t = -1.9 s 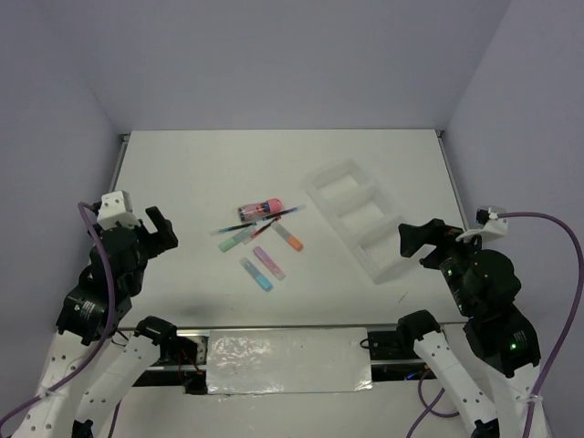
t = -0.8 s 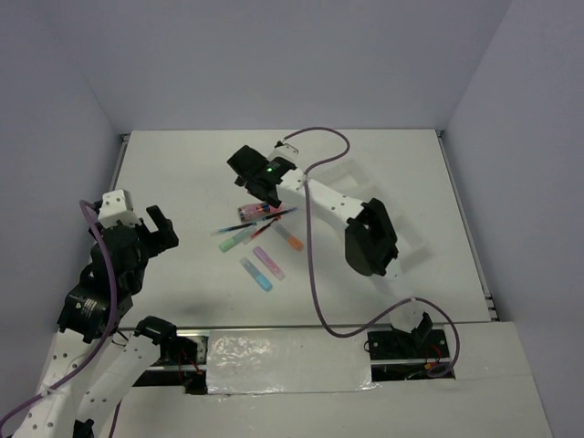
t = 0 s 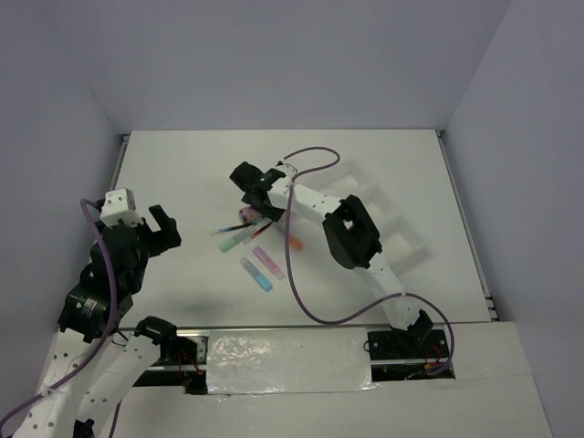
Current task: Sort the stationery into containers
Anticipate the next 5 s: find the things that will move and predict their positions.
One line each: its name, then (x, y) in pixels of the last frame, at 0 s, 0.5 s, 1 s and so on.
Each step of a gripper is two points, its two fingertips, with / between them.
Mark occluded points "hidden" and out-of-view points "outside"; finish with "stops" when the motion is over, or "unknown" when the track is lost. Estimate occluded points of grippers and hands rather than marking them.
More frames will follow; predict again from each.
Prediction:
pink-capped tube: (260, 211) (257, 207) (262, 206) (265, 197) (320, 181) (341, 184) stops
orange highlighter: (287, 236) (287, 236) (287, 236) (287, 236) (287, 236) (287, 236) (287, 236) (287, 236) (292, 242) (336, 215) (362, 216)
robot's right gripper: (257, 201)/(277, 214) (255, 197)/(272, 209) (257, 202)/(269, 210) (256, 192)/(269, 200) (323, 168)/(335, 178) (333, 168)/(351, 183) (296, 173)/(323, 178) (279, 236)/(299, 227) (286, 239)/(293, 235) (333, 205)/(341, 206) (355, 196)/(371, 205)

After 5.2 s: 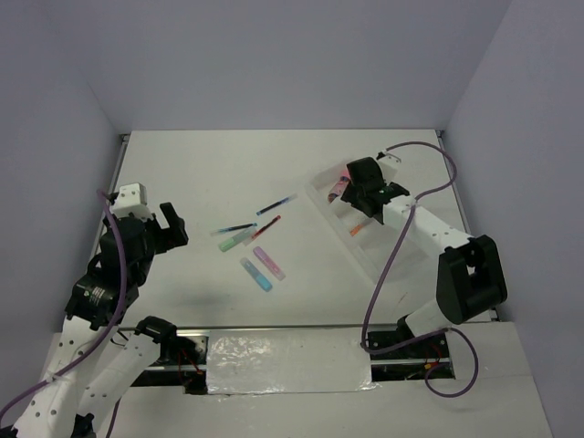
pink highlighter: (269, 263) (269, 263) (269, 263) (307, 237) (353, 210) stops
blue highlighter: (256, 275) (256, 275) (256, 275) (256, 275) (256, 275) (256, 275) (256, 275) (259, 275) (327, 228) (353, 214) (363, 217)
robot's left gripper: (147, 226)/(183, 219) (146, 226)/(182, 219) (147, 226)/(183, 219) (147, 226)/(183, 219) (178, 242)/(208, 230) (221, 269)/(249, 256) (234, 271)/(260, 260) (254, 266)/(260, 264) (334, 213)/(342, 216) (359, 184)/(371, 192) (309, 178)/(337, 191)
robot's right gripper: (351, 195)/(370, 205) (266, 240)/(284, 232) (258, 258)/(270, 249) (281, 251)/(288, 248) (364, 193)/(372, 198) (358, 185)/(376, 196) (335, 194)/(356, 199) (356, 203)/(377, 207) (369, 213)/(391, 216) (381, 221)/(404, 223) (378, 224)/(401, 224)

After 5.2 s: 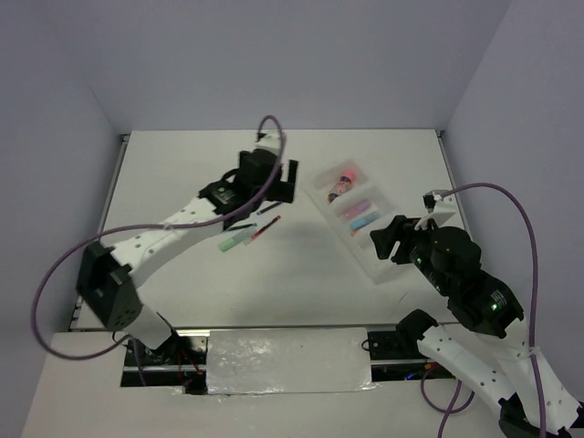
robot's left gripper: (258, 179)/(290, 185) (210, 234)/(238, 234) (217, 238)/(241, 238) (222, 240)/(239, 240) (228, 249)/(237, 249) (270, 215)/(280, 217) (358, 189)/(367, 194) (339, 200)/(363, 213) (177, 190)/(211, 177) (151, 237)/(188, 231) (157, 233)/(194, 229)
robot's right gripper: (370, 230)/(392, 229) (358, 237)/(379, 234) (359, 238)/(379, 235) (357, 239)/(378, 236) (356, 239)/(377, 236) (361, 237)/(382, 235) (386, 229)/(407, 228) (390, 226)/(411, 226) (323, 222)/(345, 226) (257, 211)/(276, 217) (258, 227)/(270, 231)

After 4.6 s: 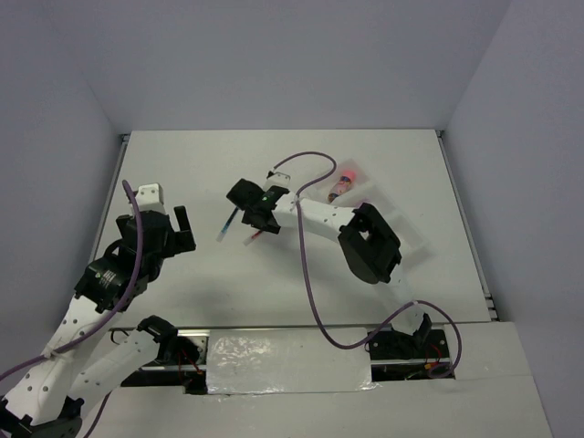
red pen: (263, 230) (265, 232) (311, 233) (365, 236) (390, 242) (391, 246) stops
teal pen: (229, 223) (229, 223) (229, 223) (229, 223) (229, 223) (229, 223) (229, 223) (250, 220) (321, 218) (368, 221) (389, 242)
robot's left gripper: (153, 235)/(190, 229) (157, 232)/(193, 228) (158, 232)/(195, 227) (165, 232)/(201, 229) (168, 232)/(203, 230) (190, 233)/(223, 230) (209, 229)/(232, 227) (223, 227)/(223, 227) (313, 221)/(313, 221) (386, 224)/(386, 224) (380, 226)/(397, 233)
robot's right gripper: (255, 218)/(274, 224) (264, 229)/(268, 231) (300, 247)/(301, 248) (382, 236)/(383, 236) (391, 236)/(392, 237) (380, 228)/(401, 237) (367, 226)/(389, 231) (369, 225)/(391, 230) (391, 220)/(414, 228) (417, 218)/(442, 229) (417, 220)/(443, 230)

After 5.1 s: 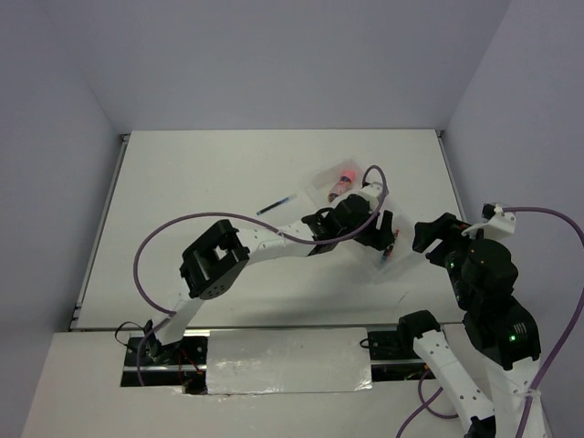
dark blue pen: (276, 204) (277, 205) (279, 208) (280, 214) (283, 218) (283, 220) (282, 221) (301, 234) (365, 223) (386, 233) (381, 243)
robot's left gripper: (372, 228)/(394, 238) (255, 155)/(283, 155) (257, 198)/(281, 205) (269, 202)/(288, 212) (266, 202)/(290, 212) (278, 203)/(294, 213) (283, 217)/(288, 220) (286, 236)/(288, 237) (375, 217)/(377, 219) (391, 222)/(394, 224) (378, 223)/(400, 231)
robot's right gripper: (417, 220)/(443, 230) (400, 224)/(425, 230) (387, 229)/(413, 231) (385, 230)/(411, 232) (385, 230)/(411, 232) (383, 231)/(409, 232) (381, 233)/(406, 233) (383, 232)/(408, 231) (394, 232)/(420, 230) (400, 236)/(427, 233) (402, 238)/(429, 234)

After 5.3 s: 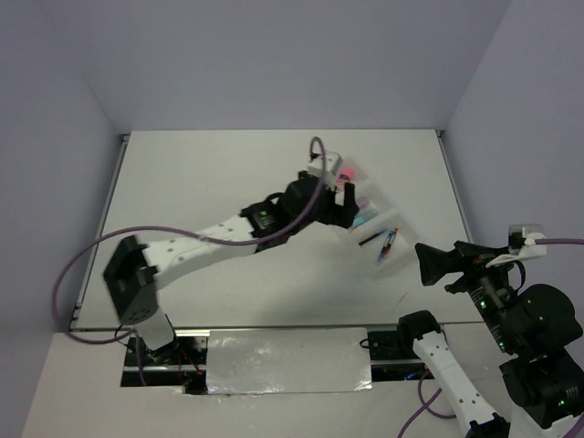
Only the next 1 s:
robot's left gripper: (326, 198)/(357, 207) (156, 231)/(192, 220) (109, 253)/(146, 237)
robot's right gripper: (417, 238)/(454, 237) (432, 240)/(472, 243) (425, 246)/(464, 248)

